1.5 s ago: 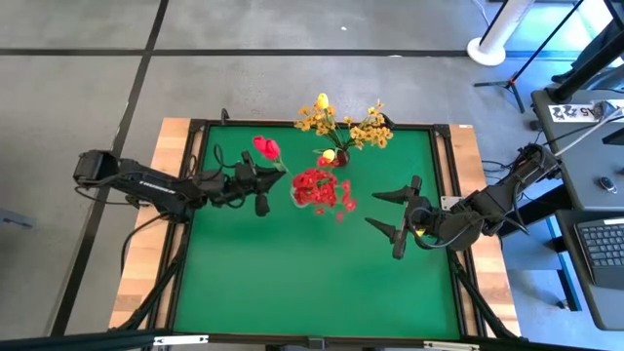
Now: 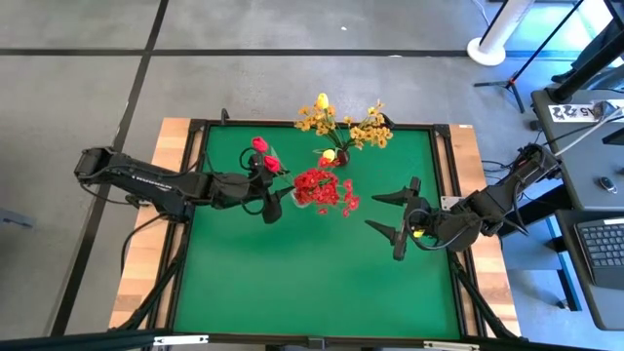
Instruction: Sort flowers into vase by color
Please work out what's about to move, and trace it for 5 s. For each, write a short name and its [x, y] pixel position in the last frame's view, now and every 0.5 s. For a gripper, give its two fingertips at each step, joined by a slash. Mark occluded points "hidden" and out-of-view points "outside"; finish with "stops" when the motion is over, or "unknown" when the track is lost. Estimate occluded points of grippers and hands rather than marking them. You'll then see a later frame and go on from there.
red tulip stem: [274, 163] [273, 162] [275, 161] [291, 157] [292, 154] stops
robot's left gripper: [289, 173]/[295, 187] [282, 173]/[287, 184] [286, 177]/[287, 179] [293, 185]/[294, 186] [292, 182]/[295, 189] [273, 189]/[277, 201] [254, 182]/[255, 191] [248, 157]/[250, 162] [234, 164]/[235, 166] [245, 182]/[245, 182] [244, 175]/[244, 175]
robot's right gripper: [366, 220]/[373, 198] [366, 221]/[373, 199] [366, 221]/[373, 199] [366, 221]/[373, 199] [366, 222]/[373, 200] [372, 212]/[380, 190] [385, 201]/[390, 181] [412, 167]/[416, 157] [404, 179]/[406, 172] [395, 188]/[395, 185] [396, 181]/[397, 179]

